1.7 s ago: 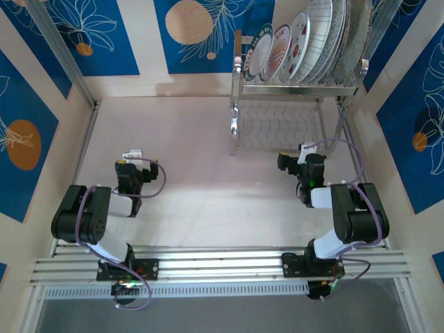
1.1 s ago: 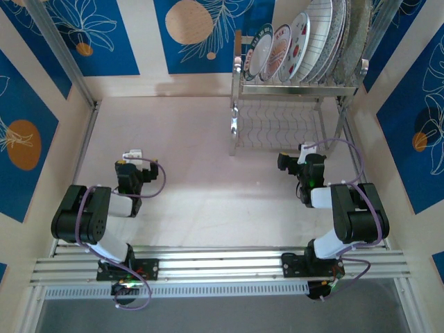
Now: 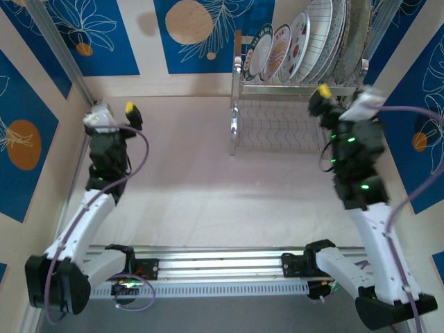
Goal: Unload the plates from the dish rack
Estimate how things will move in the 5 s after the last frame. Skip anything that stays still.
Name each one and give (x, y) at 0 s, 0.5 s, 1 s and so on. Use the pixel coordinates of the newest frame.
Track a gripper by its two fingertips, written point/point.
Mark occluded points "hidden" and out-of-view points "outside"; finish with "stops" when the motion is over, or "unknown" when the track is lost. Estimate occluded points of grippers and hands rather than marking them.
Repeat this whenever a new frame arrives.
robot's left gripper: (99, 114)/(128, 105) (132, 104)/(149, 89) (165, 107)/(186, 102) (170, 102)/(191, 100) (170, 73)/(189, 76) (172, 74)/(191, 77) (171, 74)/(190, 77) (169, 74)/(188, 77) (169, 74)/(186, 76) (169, 74)/(186, 76) (168, 68)/(184, 72)
robot's right gripper: (326, 89)/(359, 98) (356, 73)/(384, 93) (349, 64)/(372, 69) (345, 63)/(368, 63) (344, 59)/(364, 59) (345, 58)/(361, 59) (353, 58)/(360, 59) (354, 58)/(360, 58) (358, 56)/(364, 56) (362, 53)/(367, 54) (376, 40)/(381, 41)

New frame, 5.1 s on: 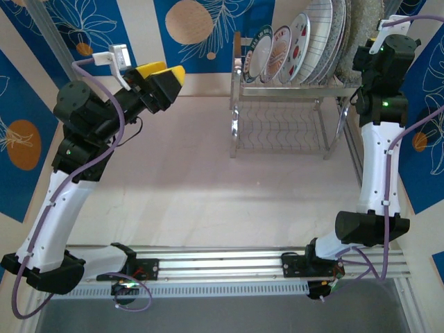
speckled plate with dark rim: (362, 31) (367, 30) (372, 30) (377, 31) (384, 38) (391, 46) (380, 65) (374, 77) (366, 95) (353, 116) (326, 135)
robot's left gripper: (166, 64)/(183, 69) (167, 61)/(183, 65) (167, 61)/(183, 65) (171, 58)/(186, 62) (172, 55)/(185, 59) (175, 56)/(186, 59) (208, 79)/(217, 78) (220, 96)/(228, 93) (263, 139)/(272, 131) (299, 158)/(304, 147) (297, 157)/(299, 147)
robot's right gripper: (377, 40)/(381, 41) (390, 34)/(393, 34) (401, 24)/(405, 25) (404, 24)/(408, 25) (416, 24)/(420, 24) (431, 32)/(435, 33) (420, 55)/(425, 56) (412, 65)/(417, 66) (421, 83)/(426, 84) (390, 102)/(394, 103) (361, 121)/(365, 122)

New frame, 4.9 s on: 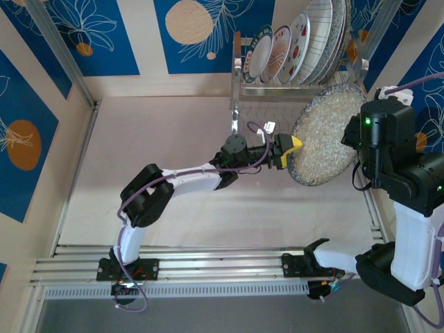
speckled plate with dark rim: (329, 135) (313, 138) (297, 141) (278, 140) (260, 140) (237, 137) (207, 132) (182, 129) (175, 134) (169, 139) (164, 142)
robot's left gripper: (300, 156)/(302, 145) (287, 152)/(287, 145) (271, 143)/(270, 137) (258, 145)/(258, 142) (237, 149)/(237, 146) (216, 154)/(215, 152) (191, 153)/(190, 150) (166, 145)/(166, 143) (151, 147)/(151, 144) (152, 150)/(152, 147) (156, 156)/(156, 153)
robot's right gripper: (366, 117)/(370, 118) (354, 131)/(357, 132) (339, 128)/(341, 130) (322, 123)/(324, 124) (296, 122)/(297, 124) (264, 118)/(273, 127) (230, 126)/(241, 136) (232, 122)/(243, 131) (240, 143)/(251, 140) (239, 148)/(251, 141) (236, 148)/(248, 141)

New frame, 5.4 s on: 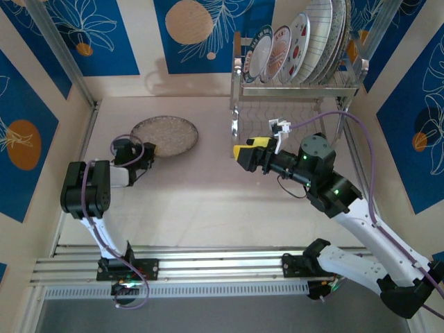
speckled plate with dark rim: (164, 137) (153, 128) (148, 125) (143, 125) (143, 126) stops
robot's left gripper: (155, 148)/(155, 146) (146, 141)/(146, 139) (141, 139)/(141, 137) (136, 140)/(135, 134) (135, 143)/(134, 129) (136, 152)/(138, 136) (138, 162)/(143, 141) (143, 151)/(154, 129) (170, 130)/(189, 116) (178, 127)/(196, 118) (181, 125)/(198, 117)
robot's right gripper: (235, 148)/(248, 141) (229, 144)/(242, 138) (229, 144)/(243, 138) (230, 144)/(245, 138) (230, 143)/(245, 138) (231, 143)/(246, 139) (234, 142)/(251, 140) (276, 104)/(298, 107) (333, 70)/(355, 77) (330, 83)/(345, 84) (333, 83)/(349, 81)

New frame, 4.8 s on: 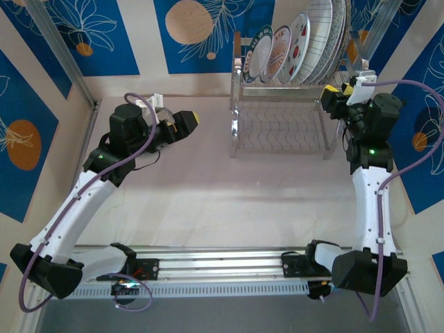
robot's left gripper: (180, 126)/(197, 118) (181, 125)/(198, 116) (181, 125)/(198, 116) (181, 127)/(198, 117) (182, 127)/(198, 116) (182, 127)/(198, 116) (182, 126)/(197, 116) (182, 126)/(197, 116) (182, 119)/(197, 110) (175, 76)/(187, 73) (176, 75)/(188, 72)
robot's right gripper: (328, 87)/(344, 85) (333, 78)/(349, 76) (331, 77)/(348, 75) (330, 74)/(347, 72) (335, 62)/(352, 60) (336, 52)/(352, 51) (337, 48)/(350, 48) (338, 47)/(346, 47) (339, 47)/(347, 48) (340, 48)/(347, 49) (343, 45)/(349, 46)

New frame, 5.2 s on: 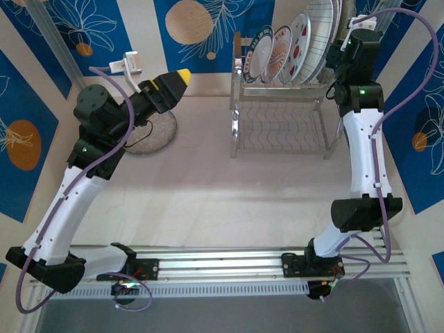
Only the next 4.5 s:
speckled beige plate: (341, 30) (342, 29) (344, 30) (347, 30) (349, 29) (357, 30) (366, 33) (374, 37) (378, 59) (381, 85)
robot's left gripper: (176, 76)/(189, 72) (177, 77)/(189, 73) (178, 78)/(190, 73) (179, 79)/(190, 74) (180, 79)/(192, 75) (181, 80)/(193, 76) (183, 81)/(194, 77) (187, 81)/(197, 77) (197, 87)/(207, 82) (214, 105)/(224, 100)
robot's right gripper: (345, 42)/(351, 43) (349, 38)/(354, 39) (354, 32)/(359, 33) (361, 23)/(366, 23) (366, 20)/(371, 20) (385, 12)/(389, 12) (399, 12)/(404, 12) (409, 15)/(414, 15) (420, 34)/(425, 35) (422, 66)/(427, 68)

